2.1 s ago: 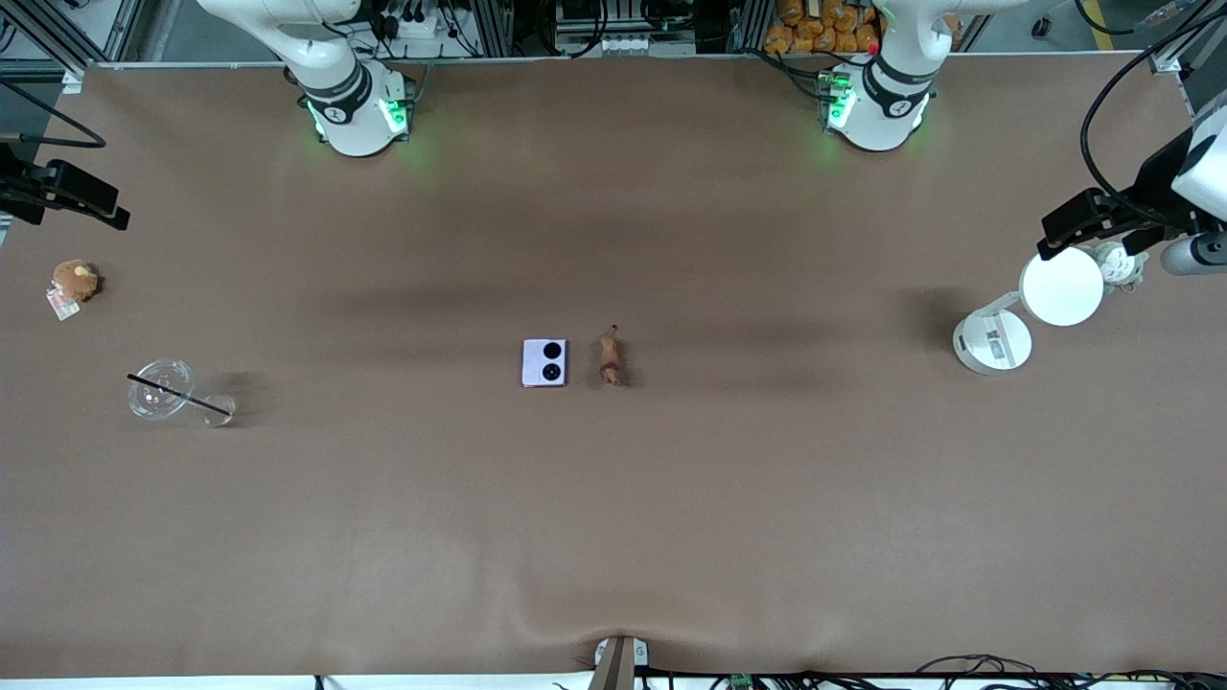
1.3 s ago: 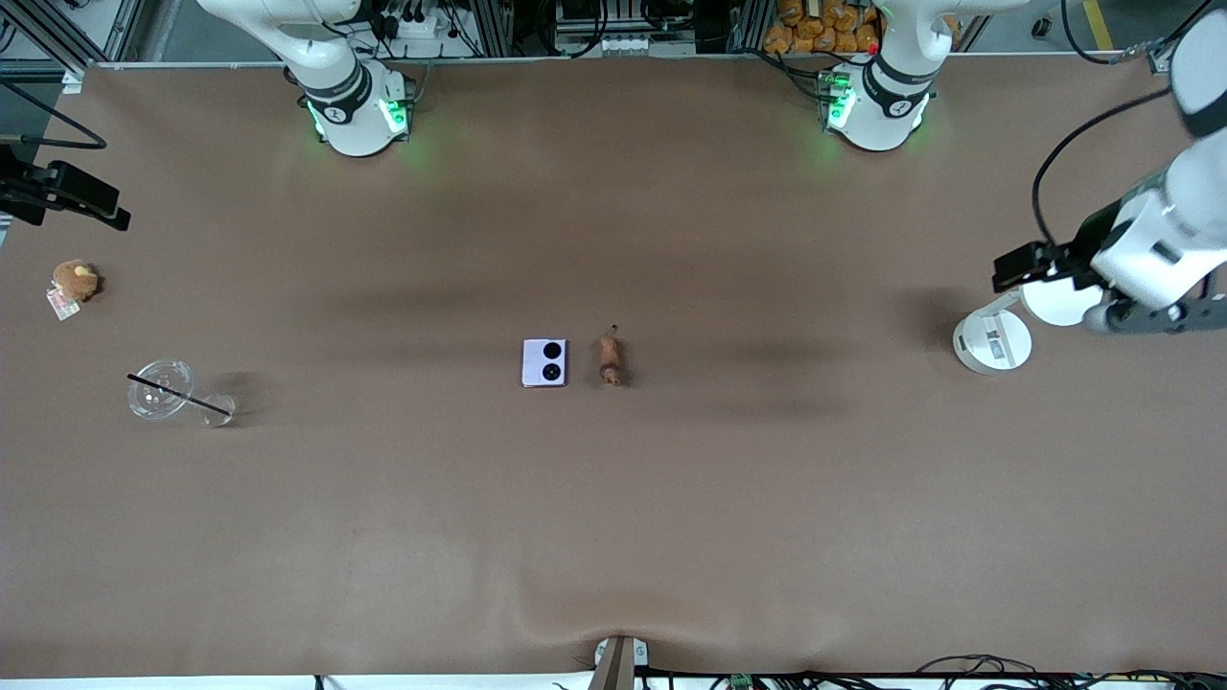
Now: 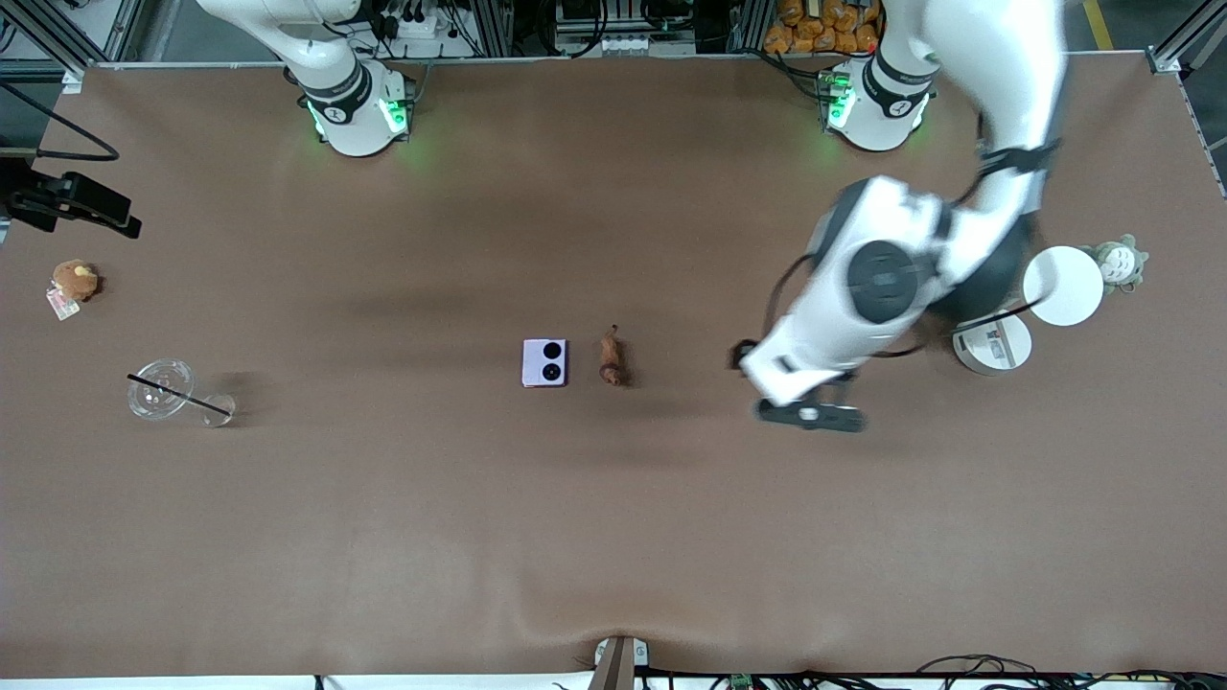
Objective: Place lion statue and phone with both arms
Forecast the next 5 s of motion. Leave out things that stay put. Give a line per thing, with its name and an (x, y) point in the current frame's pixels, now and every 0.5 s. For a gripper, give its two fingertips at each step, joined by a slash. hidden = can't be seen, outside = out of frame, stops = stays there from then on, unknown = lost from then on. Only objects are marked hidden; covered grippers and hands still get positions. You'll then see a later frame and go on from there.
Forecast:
brown lion statue: (612, 358) (612, 358) hidden hidden hidden hidden hidden hidden hidden (924, 357) (925, 357)
lavender flip phone: (544, 362) (544, 362) (544, 362) (544, 362) (544, 362) (544, 362) (544, 362) (544, 362) (544, 363) (544, 366) (508, 379)
robot's left gripper: (749, 373)/(811, 381) (626, 376)/(681, 372) (592, 378)/(644, 372) (586, 367)/(635, 362) (599, 365)/(636, 360) (604, 364)/(622, 362) (641, 376)/(660, 376) (741, 361)/(761, 359) (837, 363)/(857, 361) (902, 357)/(921, 356) (924, 355)/(942, 355)
robot's right gripper: (58, 225)/(136, 231) (92, 234)/(170, 239) (155, 253)/(228, 255) (256, 291)/(321, 287) (365, 334)/(425, 332) (437, 360)/(492, 357) (471, 366)/(522, 364) (517, 353)/(566, 354) (516, 364)/(565, 366) stops

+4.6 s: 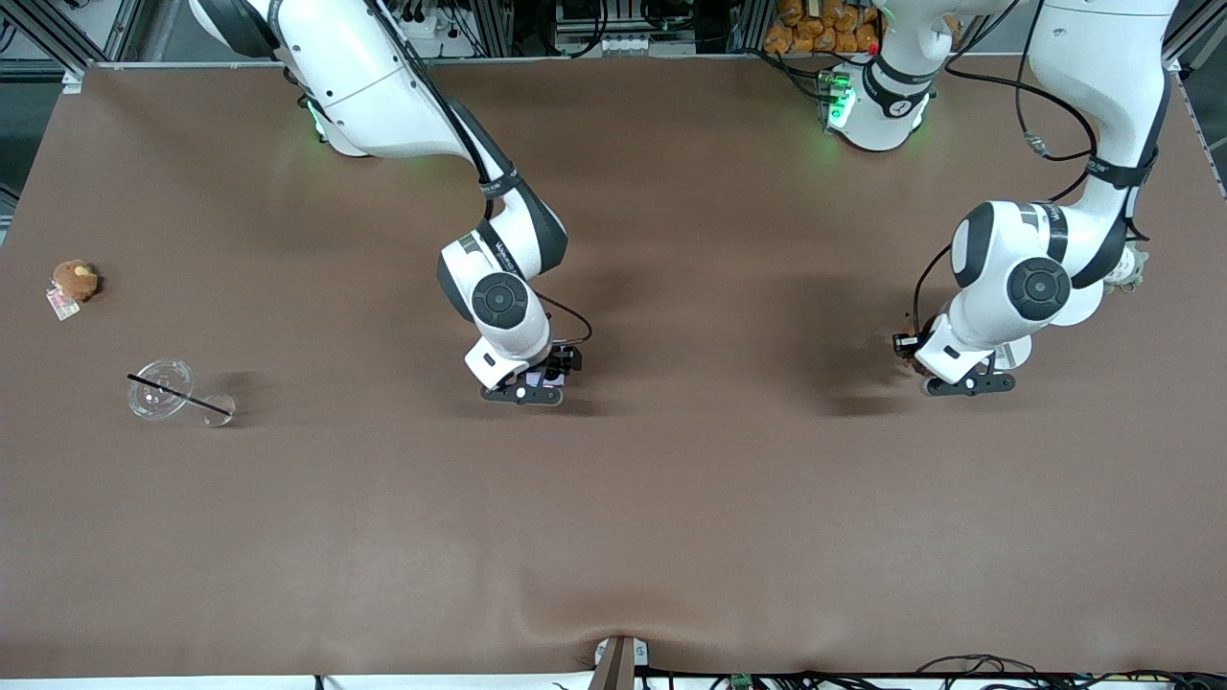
lavender flip phone: (544, 366) (499, 382) (455, 398) (404, 412) (340, 417) (282, 422) stops
robot's left gripper: (907, 355)/(926, 354) (924, 357)/(943, 357) (912, 361)/(940, 361) (912, 366)/(963, 365) (945, 374)/(1006, 374) (1007, 348)/(1082, 347) (1072, 309)/(1154, 302) (1053, 251)/(1134, 246) (1079, 256)/(1159, 252) stops
robot's right gripper: (517, 366)/(565, 369) (525, 367)/(566, 370) (506, 388)/(549, 393) (351, 420)/(399, 426) (254, 421)/(299, 425) (257, 427)/(300, 431) (244, 428)/(286, 431) (244, 427)/(293, 431) (216, 443)/(269, 447) (153, 409)/(214, 411) (108, 298)/(177, 293)

